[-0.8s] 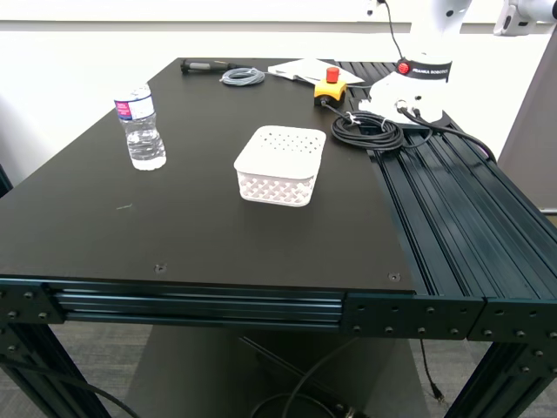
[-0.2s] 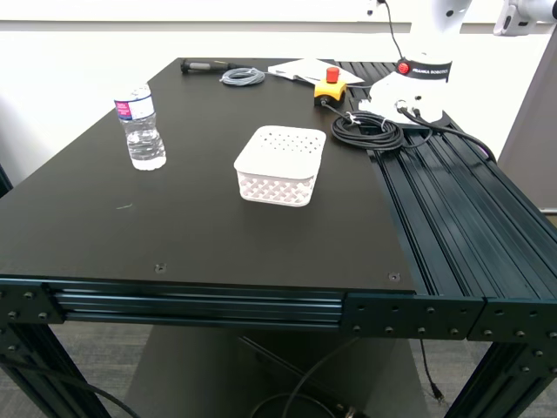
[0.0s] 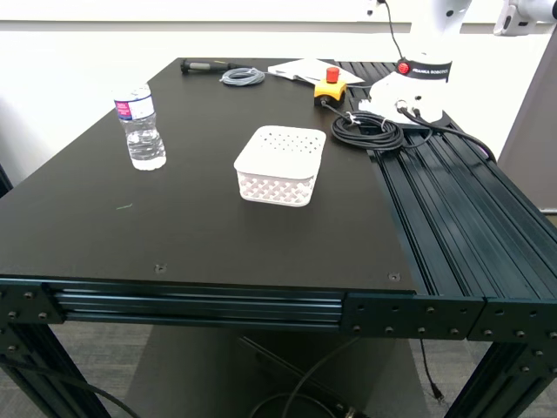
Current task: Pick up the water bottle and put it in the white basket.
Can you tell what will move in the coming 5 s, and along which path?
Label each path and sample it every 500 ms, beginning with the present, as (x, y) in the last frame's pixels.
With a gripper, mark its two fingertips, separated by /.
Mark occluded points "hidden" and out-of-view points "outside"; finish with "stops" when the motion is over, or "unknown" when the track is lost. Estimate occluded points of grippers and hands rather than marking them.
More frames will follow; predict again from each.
clear plastic water bottle: (139, 121) (139, 121) (139, 121) (139, 121) (141, 119) (146, 119) (147, 119) (141, 120) (152, 80) (212, 61) (286, 82)
black robot gripper: outside outside (121, 60)/(119, 45) (132, 55)/(130, 41) (143, 54)/(141, 40) (148, 56)/(146, 42) (148, 61)/(146, 48) (143, 74)/(143, 59) (145, 33)/(143, 26) (202, 11)/(201, 4) (273, 24)/(276, 14)

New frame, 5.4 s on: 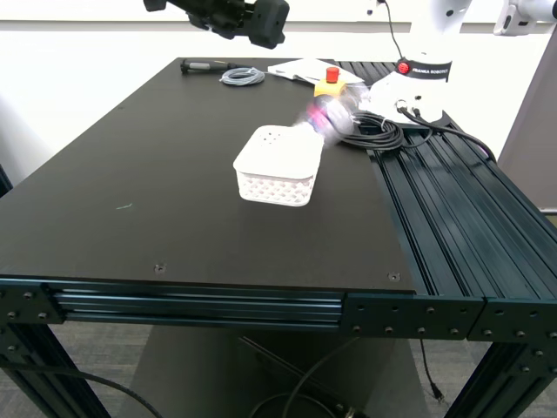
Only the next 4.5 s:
clear plastic water bottle: (321, 124) (305, 156) stops

